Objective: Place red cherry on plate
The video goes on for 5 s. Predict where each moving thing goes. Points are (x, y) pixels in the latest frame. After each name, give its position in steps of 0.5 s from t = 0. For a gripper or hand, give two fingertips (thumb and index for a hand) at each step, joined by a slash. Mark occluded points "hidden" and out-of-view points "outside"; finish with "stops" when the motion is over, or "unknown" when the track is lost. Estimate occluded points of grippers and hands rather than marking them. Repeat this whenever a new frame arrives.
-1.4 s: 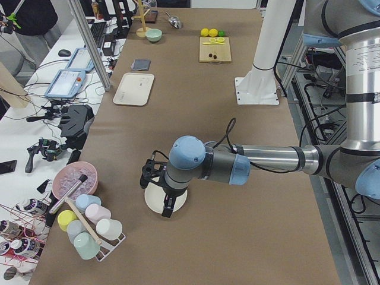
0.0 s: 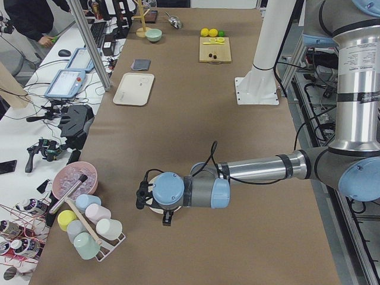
round cream plate: (166, 194) (166, 194) (166, 194) (166, 194) (166, 194) (167, 194) (171, 193) (175, 191) (169, 179) (167, 160) (173, 131)
human hand on the left: (53, 39)/(52, 44) (61, 35)/(61, 40) (68, 31)/(69, 36) (75, 28)/(77, 32) stops
robot's left gripper: (168, 218)/(172, 195) (160, 218)/(164, 198) (164, 220)/(168, 200) (169, 225)/(174, 205) (173, 225)/(176, 206) (174, 223)/(176, 206) (174, 223)/(176, 214) (174, 218)/(175, 215) (169, 206)/(169, 204) (162, 176)/(162, 175) (167, 136)/(167, 135)

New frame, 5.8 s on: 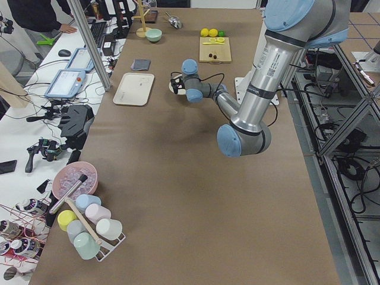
robot's left gripper: (189, 96)/(188, 96) (194, 93)/(194, 93) (192, 97)/(192, 97) (188, 99)/(188, 97) (177, 107)/(176, 94) (172, 137)/(173, 120) (167, 183)/(171, 163) (156, 208)/(161, 186) stops
robot's right gripper: outside outside outside outside outside outside outside outside outside (197, 3)/outside (196, 17)/(196, 12)

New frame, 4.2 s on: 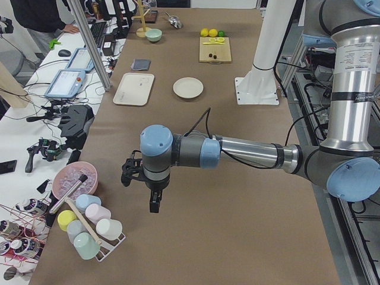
pair of dark red cherries: (213, 56) (213, 56) (213, 56) (213, 56) (213, 56) (213, 56) (213, 56) (210, 51) (207, 47) (204, 42) (198, 49)
robot's left gripper: (156, 210)/(160, 188) (156, 209)/(160, 187) (156, 209)/(159, 187) (156, 208)/(159, 185) (154, 207)/(157, 184) (153, 206)/(156, 184) (151, 205)/(154, 182) (148, 202)/(151, 180) (146, 200)/(150, 178) stops
robot's right gripper: outside (196, 7)/(196, 2) (198, 23)/(197, 18) (204, 40)/(202, 34) (211, 52)/(209, 46) (213, 56)/(211, 50) (213, 57)/(212, 52) (212, 55)/(212, 55) (211, 53)/(211, 53) (204, 39)/(204, 39) (193, 27)/(194, 26)

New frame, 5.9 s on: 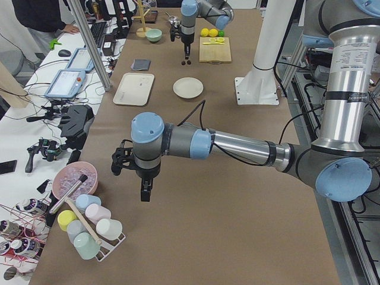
pair of dark red cherries: (186, 62) (187, 75) (189, 87) (190, 88) stops
human hand on the left: (77, 27)/(80, 31) (77, 27)/(80, 31) (77, 27)/(80, 31) (77, 27)/(80, 31) (77, 27)/(80, 31) (77, 27)/(80, 31) (77, 27)/(80, 31) (77, 27)/(79, 31) (75, 25)/(78, 28) (74, 23)/(76, 26) (72, 18)/(74, 21)
robot's left gripper: (147, 199)/(150, 177) (153, 200)/(155, 178) (156, 203)/(157, 180) (161, 207)/(161, 184) (163, 209)/(163, 185) (165, 210)/(165, 187) (168, 210)/(168, 186) (168, 201)/(171, 181) (167, 204)/(170, 184) (169, 197)/(172, 177) (177, 190)/(180, 170)
robot's right gripper: (185, 59)/(185, 59) (181, 78)/(181, 78) (187, 84)/(187, 84) (190, 86)/(190, 86) (186, 84)/(185, 79) (178, 55)/(176, 49) (180, 33)/(178, 26) (184, 17)/(182, 11) (188, 12)/(186, 7) (190, 14)/(188, 10) (187, 12)/(186, 8)

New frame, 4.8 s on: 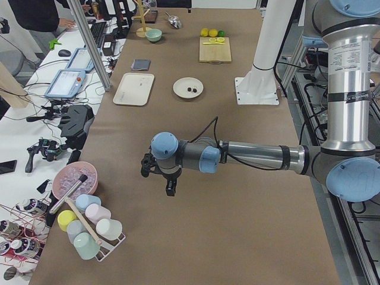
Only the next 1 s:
human hand on the left: (73, 21)/(75, 25) (70, 13)/(73, 17) (68, 5)/(70, 9)
robot's left gripper: (173, 192)/(177, 172) (178, 191)/(181, 171) (176, 211)/(179, 191)

